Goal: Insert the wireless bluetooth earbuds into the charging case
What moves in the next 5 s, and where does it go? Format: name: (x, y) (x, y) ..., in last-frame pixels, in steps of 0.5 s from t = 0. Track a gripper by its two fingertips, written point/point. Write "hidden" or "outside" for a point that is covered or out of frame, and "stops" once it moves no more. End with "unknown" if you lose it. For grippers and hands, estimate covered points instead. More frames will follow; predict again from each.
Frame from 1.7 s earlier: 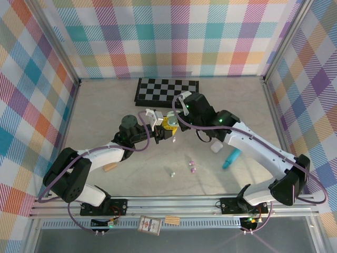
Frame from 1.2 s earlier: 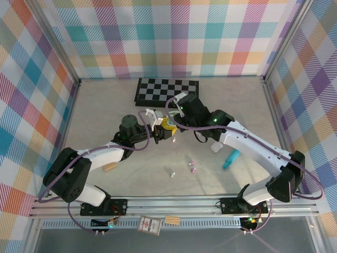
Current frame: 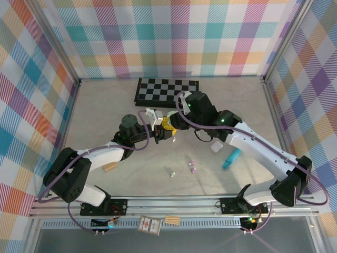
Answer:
mint green charging case: (173, 118) (173, 118) (173, 117) (164, 114) stops
mint green earbud: hidden hidden hidden hidden hidden (196, 157) (196, 157) (196, 157) (195, 160) (195, 163) (194, 164)
robot's left gripper: (174, 122)/(177, 127) (175, 121)/(177, 126) (174, 121)/(176, 126) (165, 118)/(168, 122) stops
robot's right gripper: (172, 118)/(181, 116) (176, 117)/(181, 116) (178, 116)/(181, 115) (194, 131)/(196, 131) (198, 152)/(201, 152) (190, 151)/(196, 152) (189, 148)/(198, 148) (189, 151)/(196, 151) (189, 156)/(195, 156) (190, 159)/(195, 159) (192, 160)/(197, 161)

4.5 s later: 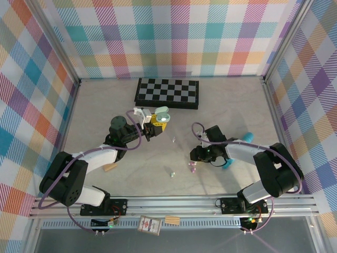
mint green charging case: (163, 114) (163, 115) (163, 115) (163, 115) (169, 119) (176, 124) (180, 126) (180, 126) (180, 125) (177, 121) (165, 112)
robot's left gripper: (163, 118)/(166, 123) (163, 118)/(166, 123) (163, 118)/(166, 123) (163, 118)/(166, 123) (168, 121)/(170, 126) (179, 131)/(180, 136) (180, 129)/(182, 134) (181, 130)/(182, 135) (181, 129)/(183, 134) (181, 128)/(183, 133) (164, 114)/(167, 118)
robot's right gripper: (190, 159)/(195, 159) (192, 160)/(197, 161) (192, 162)/(195, 163) (192, 163)/(194, 163) (196, 151)/(199, 151) (191, 131)/(194, 130) (186, 126)/(189, 125) (184, 125)/(187, 124) (182, 125)/(186, 124) (184, 127)/(191, 124) (181, 158)/(189, 156)

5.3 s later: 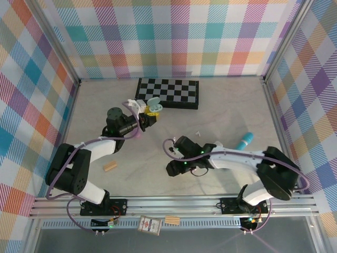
mint green charging case: (155, 105) (152, 103) (152, 104) (152, 104) (152, 105) (152, 105) (152, 105) (155, 107) (163, 115) (167, 121) (166, 121)
robot's left gripper: (155, 109)/(158, 112) (152, 107)/(155, 111) (152, 108)/(155, 112) (152, 109)/(155, 112) (152, 109)/(155, 113) (152, 109)/(156, 113) (152, 109)/(156, 113) (153, 110)/(157, 114) (164, 119)/(166, 124) (167, 123)/(169, 128) (167, 124)/(169, 130)
robot's right gripper: (169, 171)/(177, 168) (161, 172)/(168, 168) (167, 178)/(173, 174) (170, 180)/(175, 177) (171, 178)/(176, 174) (169, 177)/(174, 173) (170, 178)/(173, 175) (173, 173)/(175, 171) (169, 137)/(171, 135) (167, 124)/(169, 122) (164, 122)/(166, 121)

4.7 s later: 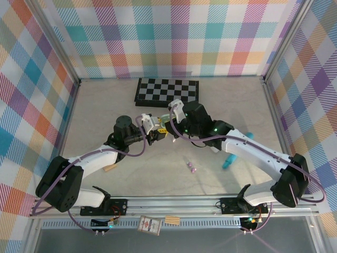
mint green charging case: (166, 121) (166, 121) (166, 121) (167, 122) (168, 121) (168, 117) (168, 116) (177, 117) (181, 127) stops
robot's left gripper: (167, 123)/(169, 129) (167, 124)/(169, 130) (167, 124)/(170, 129) (167, 123)/(170, 128) (168, 123)/(170, 128) (169, 118)/(171, 123) (169, 117)/(172, 122) (164, 113)/(172, 130) (157, 124)/(168, 139) (139, 122)/(156, 126) (124, 127)/(142, 120)
robot's right gripper: (166, 124)/(168, 122) (163, 123)/(166, 121) (162, 124)/(168, 120) (168, 116)/(175, 112) (168, 113)/(177, 111) (174, 116)/(185, 118) (167, 117)/(171, 119) (175, 117)/(178, 119) (181, 128)/(184, 130) (176, 122)/(186, 125) (183, 122)/(195, 123)

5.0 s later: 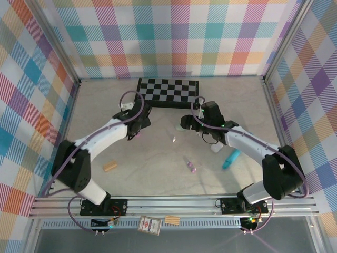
pink charging case: (136, 133) (136, 133) hidden hidden hidden (173, 124) (177, 129) (178, 131) (180, 128) (182, 123) (182, 118)
robot's left gripper: (124, 127)/(142, 120) (125, 134)/(139, 126) (128, 137)/(139, 130) (130, 137)/(136, 133) (146, 123)/(153, 122) (168, 123)/(173, 128) (179, 129)/(181, 135) (178, 130)/(180, 137) (177, 129)/(180, 137) (175, 117)/(184, 134) (177, 115)/(184, 130)
robot's right gripper: (183, 121)/(195, 123) (184, 124)/(196, 126) (183, 125)/(195, 127) (183, 125)/(195, 127) (189, 120)/(199, 123) (191, 124)/(200, 128) (183, 128)/(189, 131) (180, 130)/(183, 132) (179, 129)/(181, 131) (186, 121)/(187, 123) (187, 115)/(187, 118)

